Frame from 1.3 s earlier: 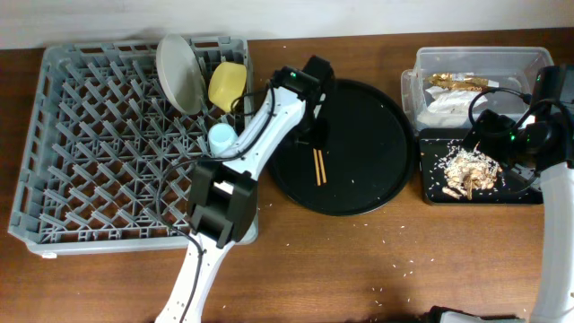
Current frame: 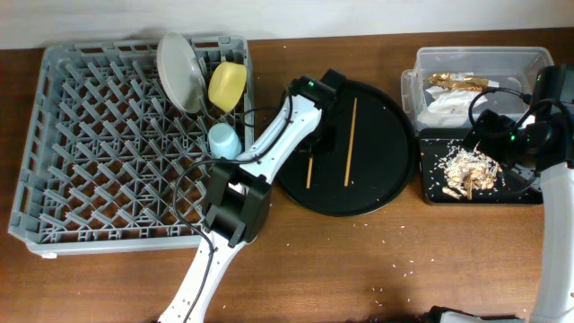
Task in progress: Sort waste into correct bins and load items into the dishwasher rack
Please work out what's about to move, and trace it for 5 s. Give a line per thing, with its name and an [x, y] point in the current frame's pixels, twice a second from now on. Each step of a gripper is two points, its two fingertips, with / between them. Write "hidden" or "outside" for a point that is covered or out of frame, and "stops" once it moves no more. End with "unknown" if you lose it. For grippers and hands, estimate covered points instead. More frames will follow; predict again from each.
wooden chopstick: [312, 144] [267, 156] [222, 168] [187, 178] stops
wooden chopstick: [351, 142] [353, 142] [355, 142] [356, 143] [356, 143] [352, 141] [311, 135] [248, 128] [199, 146] [192, 166] [190, 169]
robot's left gripper: [313, 154]/[313, 154] [204, 96]/[204, 96] [192, 171]/[194, 172] [236, 87]/[257, 90] [342, 148]/[360, 157] [341, 166]/[354, 173] [343, 167]/[343, 167] [281, 100]/[281, 100] [199, 182]/[199, 182] [193, 195]/[193, 195] [196, 175]/[216, 176]

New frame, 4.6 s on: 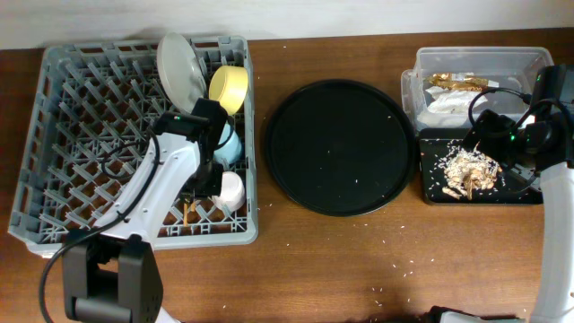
robot's left gripper: [191, 196]/[196, 196] [196, 142]/[218, 142] [161, 98]/[219, 96] [161, 98]/[219, 97] [162, 98]/[219, 97] [162, 98]/[219, 97] [134, 127]/[194, 122] [123, 195]/[178, 194] [143, 204]/[193, 207] stops
robot's right gripper: [470, 139]/[516, 167] [470, 139]/[516, 167] [470, 139]/[516, 167] [415, 147]/[468, 146] [395, 196]/[442, 189] stops

